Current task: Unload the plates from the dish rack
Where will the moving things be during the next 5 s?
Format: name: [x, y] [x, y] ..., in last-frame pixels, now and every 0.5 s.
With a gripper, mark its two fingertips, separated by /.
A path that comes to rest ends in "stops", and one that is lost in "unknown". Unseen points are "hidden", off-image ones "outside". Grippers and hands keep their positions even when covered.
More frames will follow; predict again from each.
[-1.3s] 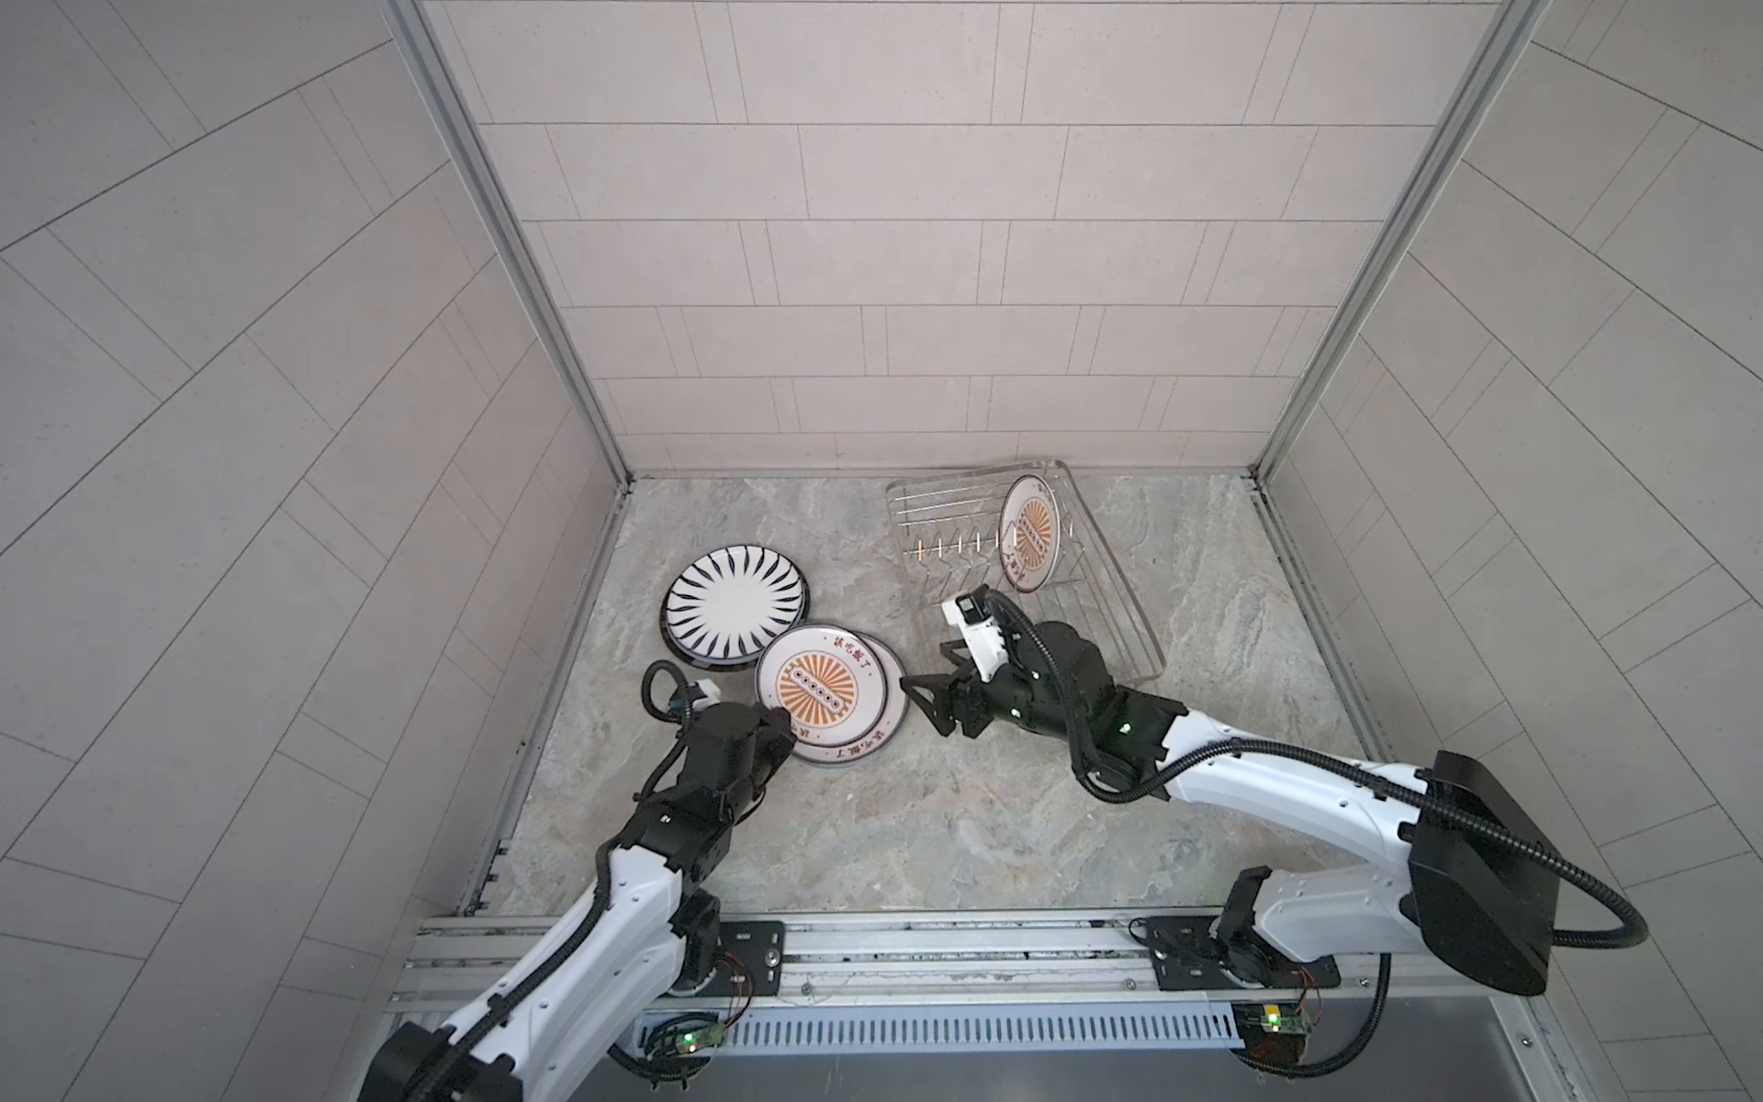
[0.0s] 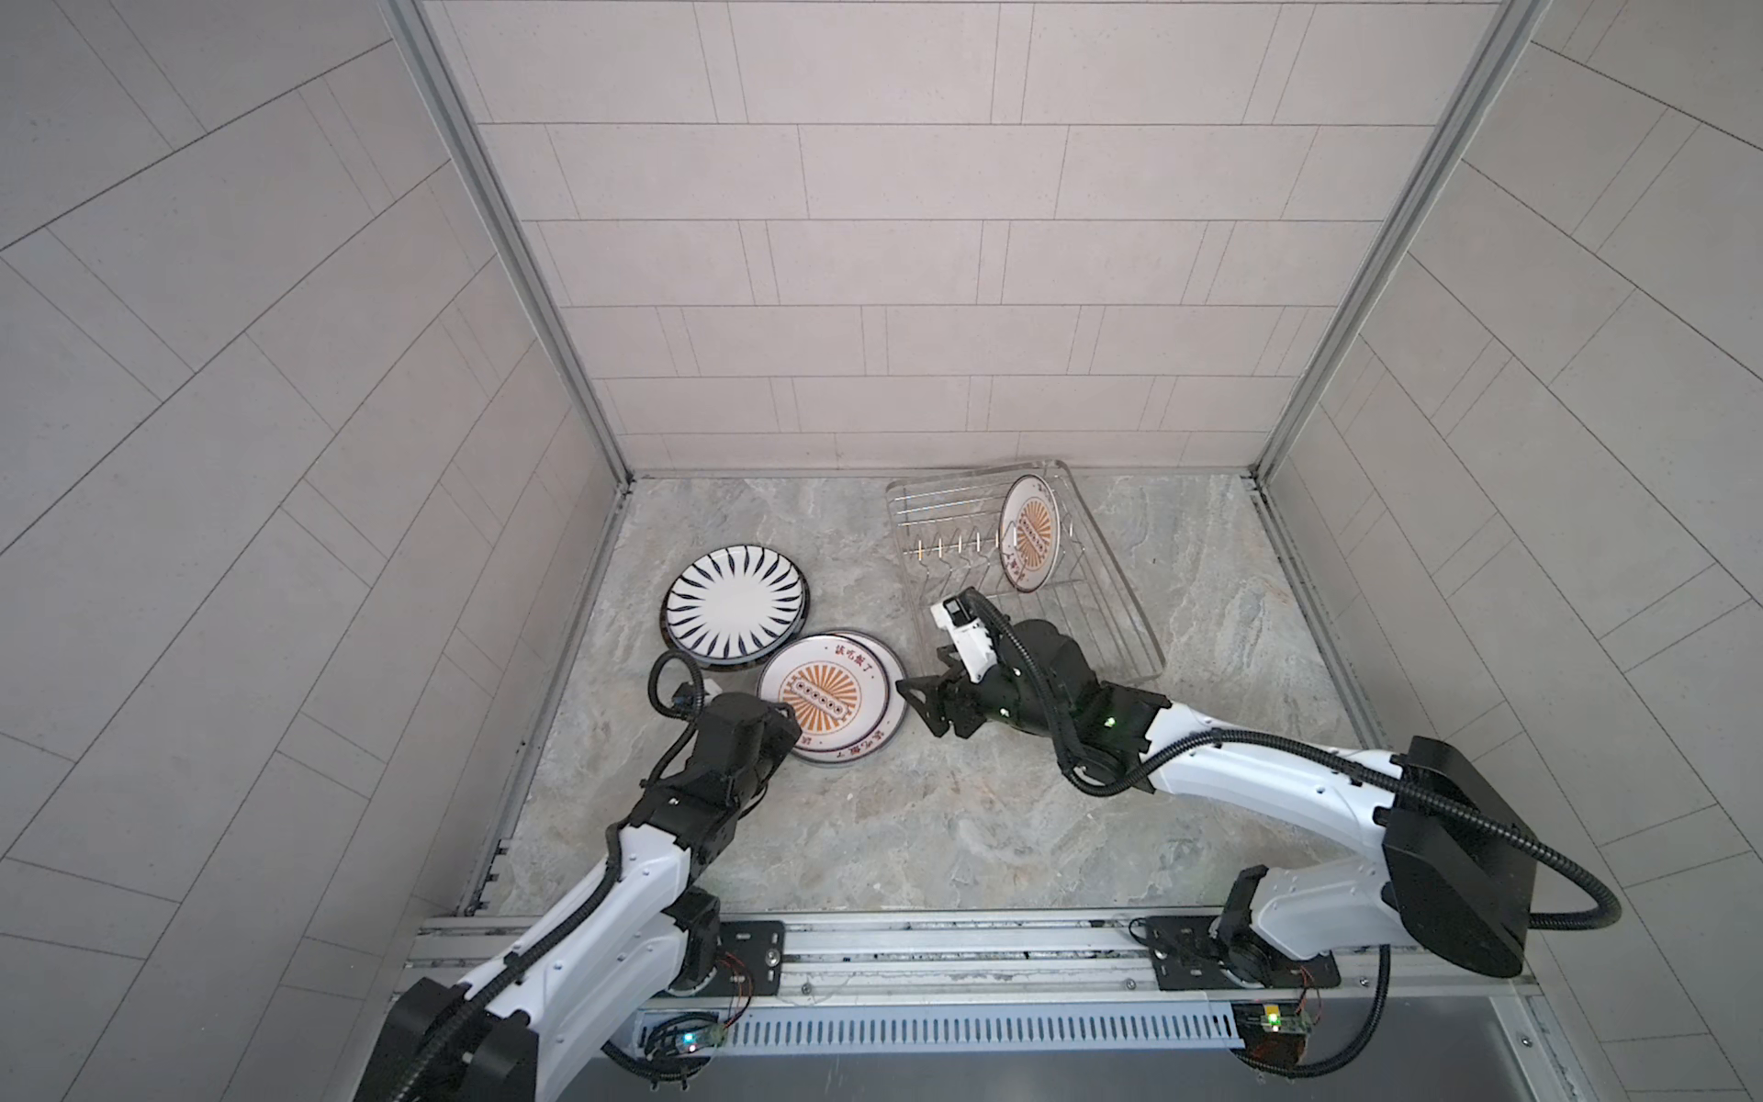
left gripper: [793, 708]/[793, 727] [798, 694]/[801, 720] [803, 680]/[809, 714] [815, 663]/[820, 707] [877, 665]/[866, 723] [901, 665]/[885, 730] [918, 664]/[896, 730] [930, 663]/[905, 730] [929, 656]/[904, 728] [921, 660]/[898, 731] [915, 661]/[892, 736]
right gripper: [895, 683]/[937, 736] [901, 677]/[940, 732] [907, 671]/[944, 728] [921, 653]/[956, 714] [997, 575]/[1013, 628] [1027, 535]/[1031, 578] [1030, 521]/[1033, 562] [1026, 514]/[1030, 555] [1017, 512]/[1027, 549] [1015, 524]/[1029, 544] [1033, 543]/[1050, 554]

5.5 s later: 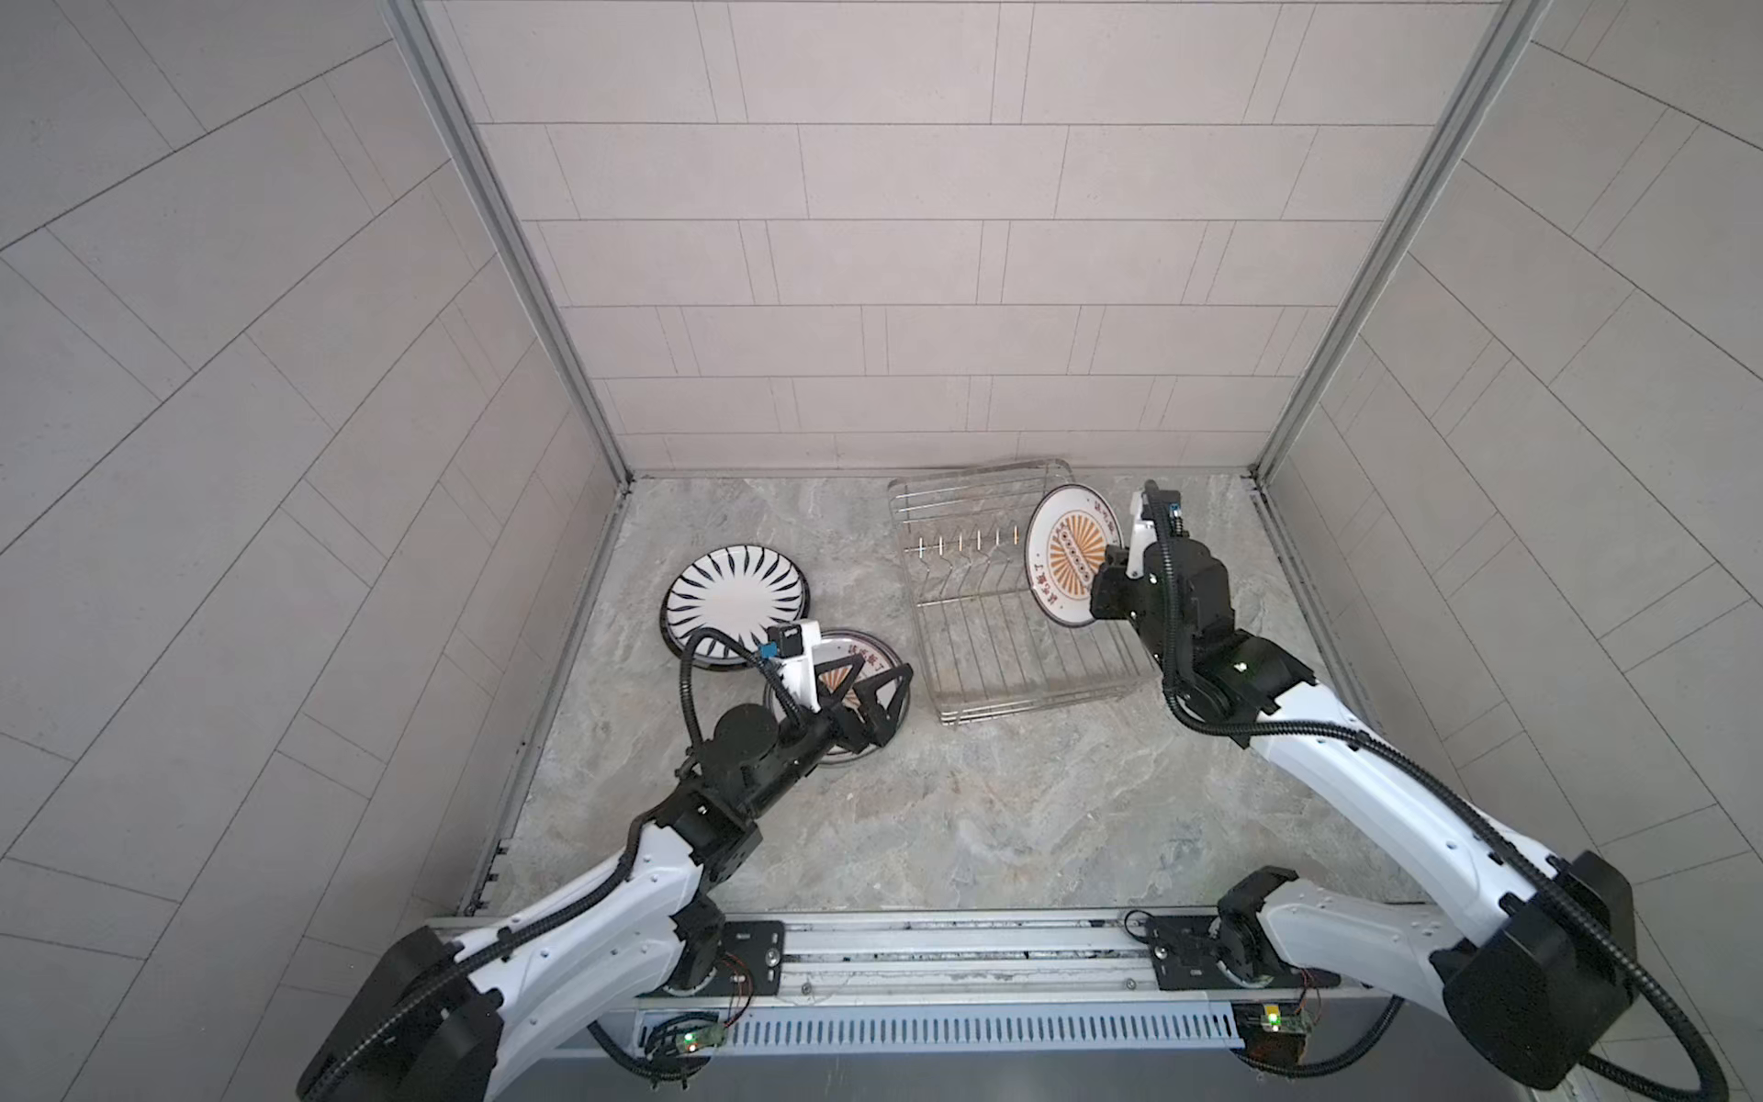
white plate with orange sunburst: [1074, 554] [1005, 595] [960, 628] [946, 642] [940, 645] [932, 646] [926, 647] [897, 644] [859, 634] [827, 645] [827, 677]
left gripper: [909, 667]/[887, 741] [909, 671]/[887, 743] [902, 667]/[884, 732] [895, 666]/[877, 726] [889, 667]/[872, 727] [885, 667]/[870, 723] [881, 667]/[868, 716] [854, 663]/[844, 705] [818, 658]/[813, 692] [793, 676]/[792, 701] [794, 705]/[792, 724]
right gripper: [1105, 551]/[1099, 576] [1046, 582]/[1058, 609] [1004, 608]/[1028, 639] [988, 620]/[1016, 652] [983, 624]/[1009, 655] [977, 626]/[1002, 659] [970, 628]/[997, 664] [951, 651]/[989, 700] [937, 672]/[978, 730] [921, 688]/[964, 744] [912, 693]/[954, 748]

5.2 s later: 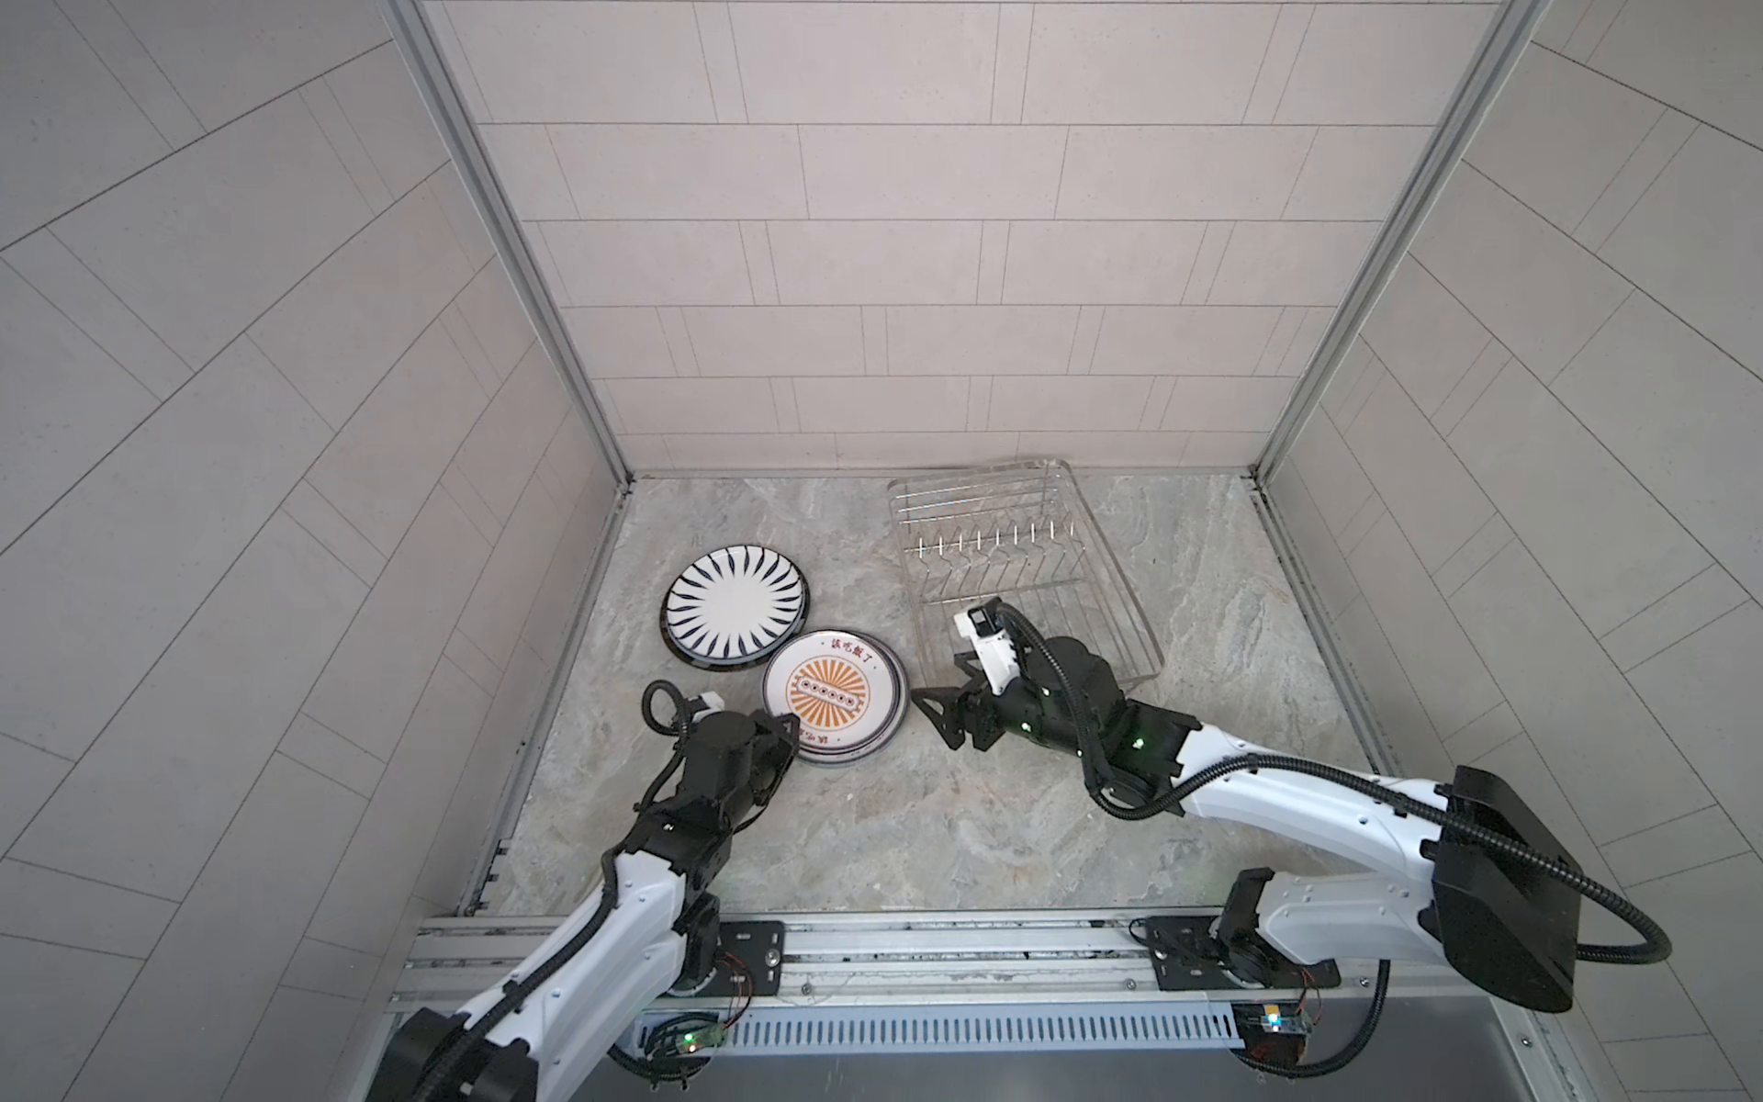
left gripper: [796, 716]/[793, 733] [798, 718]/[795, 735] [793, 711]/[793, 730] [787, 707]/[790, 728] [782, 705]/[788, 730] [779, 703]/[788, 729] [775, 701]/[788, 728] [770, 670]/[791, 708] [746, 623]/[777, 671] [690, 597]/[728, 641] [684, 619]/[733, 647]
right gripper: [912, 692]/[953, 747] [916, 688]/[957, 745] [917, 683]/[959, 744] [920, 683]/[959, 741] [920, 680]/[959, 741] [927, 682]/[965, 742] [934, 683]/[972, 743] [993, 650]/[1019, 712] [1093, 607]/[1099, 667] [1174, 617]/[1174, 662] [1165, 620]/[1168, 669]

